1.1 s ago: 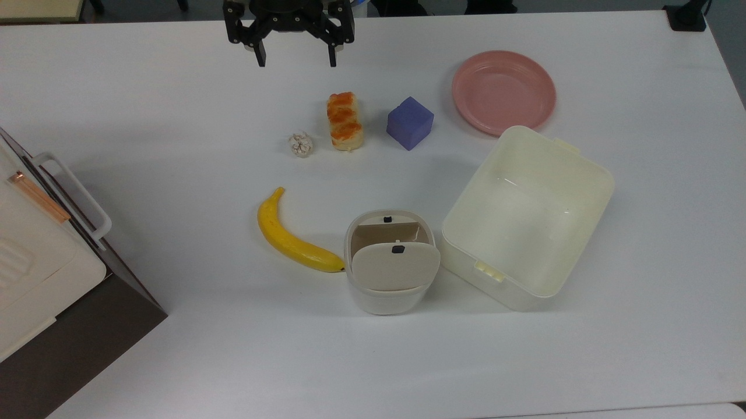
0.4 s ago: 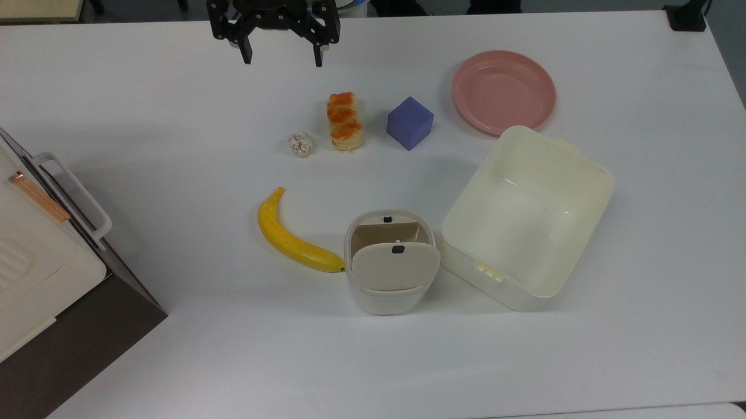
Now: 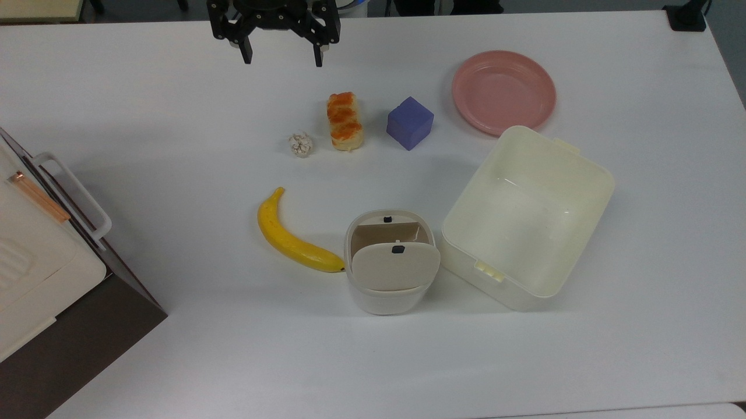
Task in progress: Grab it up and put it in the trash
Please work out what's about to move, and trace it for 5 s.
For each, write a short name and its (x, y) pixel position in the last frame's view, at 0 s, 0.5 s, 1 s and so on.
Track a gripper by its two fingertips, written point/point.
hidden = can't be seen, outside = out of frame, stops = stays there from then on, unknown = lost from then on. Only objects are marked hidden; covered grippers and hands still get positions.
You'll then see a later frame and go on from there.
gripper: (253, 59)/(317, 62) (253, 59)/(317, 62) (256, 62)/(320, 65) (287, 78)/(347, 78) (291, 86)/(348, 86) (286, 123)/(336, 124) (285, 133)/(330, 135) (288, 145)/(323, 145) (290, 145)/(315, 145) (294, 146)/(310, 145) (298, 146)/(306, 145)

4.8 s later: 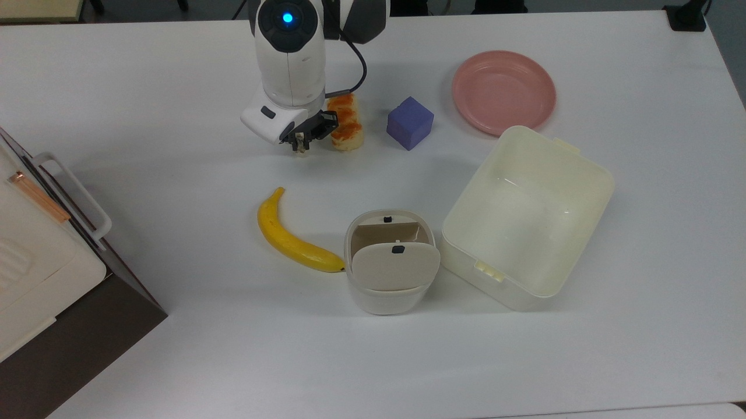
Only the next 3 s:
crumpled white paper ball: (301, 144) (299, 148) (309, 161) (344, 198) hidden hidden hidden
gripper: (298, 146)/(307, 145) (297, 147)/(303, 147) (302, 160)/(309, 159) (341, 191)/(348, 190) (355, 239)/(388, 237) (342, 222)/(404, 218) (312, 111)/(373, 110)

